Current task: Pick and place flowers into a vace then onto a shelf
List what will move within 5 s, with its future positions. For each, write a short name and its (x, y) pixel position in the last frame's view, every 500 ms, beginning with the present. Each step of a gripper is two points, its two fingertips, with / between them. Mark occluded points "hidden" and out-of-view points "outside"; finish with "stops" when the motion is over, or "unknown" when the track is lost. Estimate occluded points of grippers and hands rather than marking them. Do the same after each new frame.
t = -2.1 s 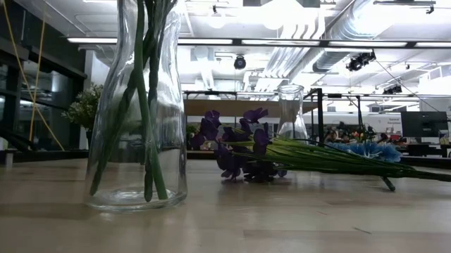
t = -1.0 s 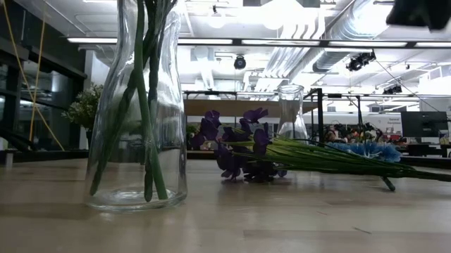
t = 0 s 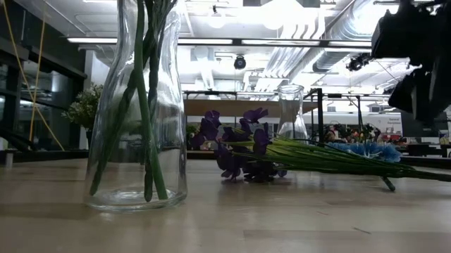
purple flower bunch: (300, 151) (300, 152) (301, 153) (302, 153) (311, 150) (321, 146) (339, 122) (351, 89) (350, 36) hidden hidden
robot's right gripper: (439, 100)/(423, 117) outside/(446, 158) outside/(433, 177) (406, 186)/(390, 187) (398, 182)/(393, 182) (414, 161)/(413, 161) (425, 124)/(425, 124) (442, 94)/(441, 94) (427, 55)/(426, 56) outside outside

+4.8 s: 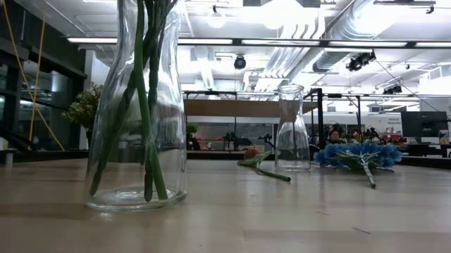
purple flower bunch: hidden hidden (287, 11) (283, 11) (282, 12) (284, 15) (279, 22) (273, 35) (272, 44) (274, 48) (276, 52)
robot's right gripper: outside outside (276, 6)/(276, 6) (271, 16)/(271, 16) (277, 27)/(277, 27) (280, 33)/(280, 33) (275, 42)/(275, 42) (271, 61)/(271, 61) (271, 70)/(271, 70) (279, 76)/(279, 76) (280, 80)/(281, 81)

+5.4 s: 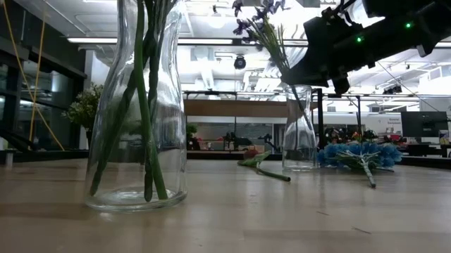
purple flower bunch: (277, 55) (278, 61) (288, 73) stops
robot's right gripper: (280, 80)/(282, 82) (279, 80)/(283, 84) (278, 81)/(284, 87) (277, 80)/(283, 88) (286, 73)/(292, 83) (310, 54)/(310, 70) (367, 35)/(356, 65) (400, 17)/(388, 57) (397, 27)/(400, 65) (369, 49)/(382, 80) (386, 46)/(406, 68)

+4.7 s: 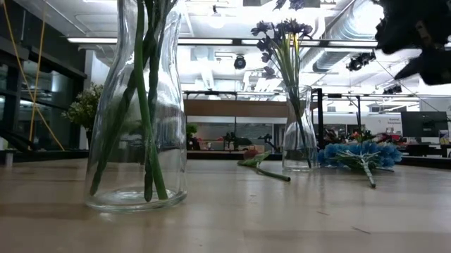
robot's right gripper: (380, 48)/(396, 76) (384, 49)/(408, 67) (373, 69)/(404, 81) (372, 89)/(403, 100) (365, 116)/(398, 131) (358, 136)/(391, 148) (357, 151)/(390, 163) (346, 165)/(379, 176) (342, 164)/(372, 176) stops

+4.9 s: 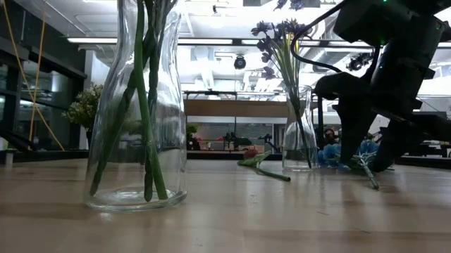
blue flower bunch: (358, 160) (359, 160) (358, 160) (356, 161) (353, 160) (366, 158) (388, 153) (384, 129) (366, 82) (356, 31) hidden
robot's right gripper: (344, 163)/(373, 175) (350, 168)/(380, 180) (353, 173)/(380, 184) (356, 175)/(369, 180) (367, 179)/(369, 180) (399, 187)/(402, 188) (442, 161)/(444, 161) (433, 121)/(434, 122) (399, 77)/(400, 78) (361, 22)/(362, 23) outside

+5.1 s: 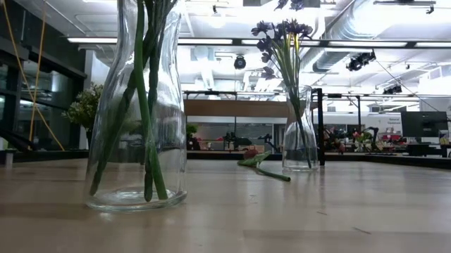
blue flower bunch: hidden hidden hidden hidden (374, 3) (373, 4) (362, 10) (360, 14) (339, 13) (323, 15) (318, 19)
robot's right gripper: outside outside outside outside outside outside outside (355, 10)/(355, 11) (333, 22)/(333, 23) (315, 24)/(315, 24) (309, 33)/(309, 34)

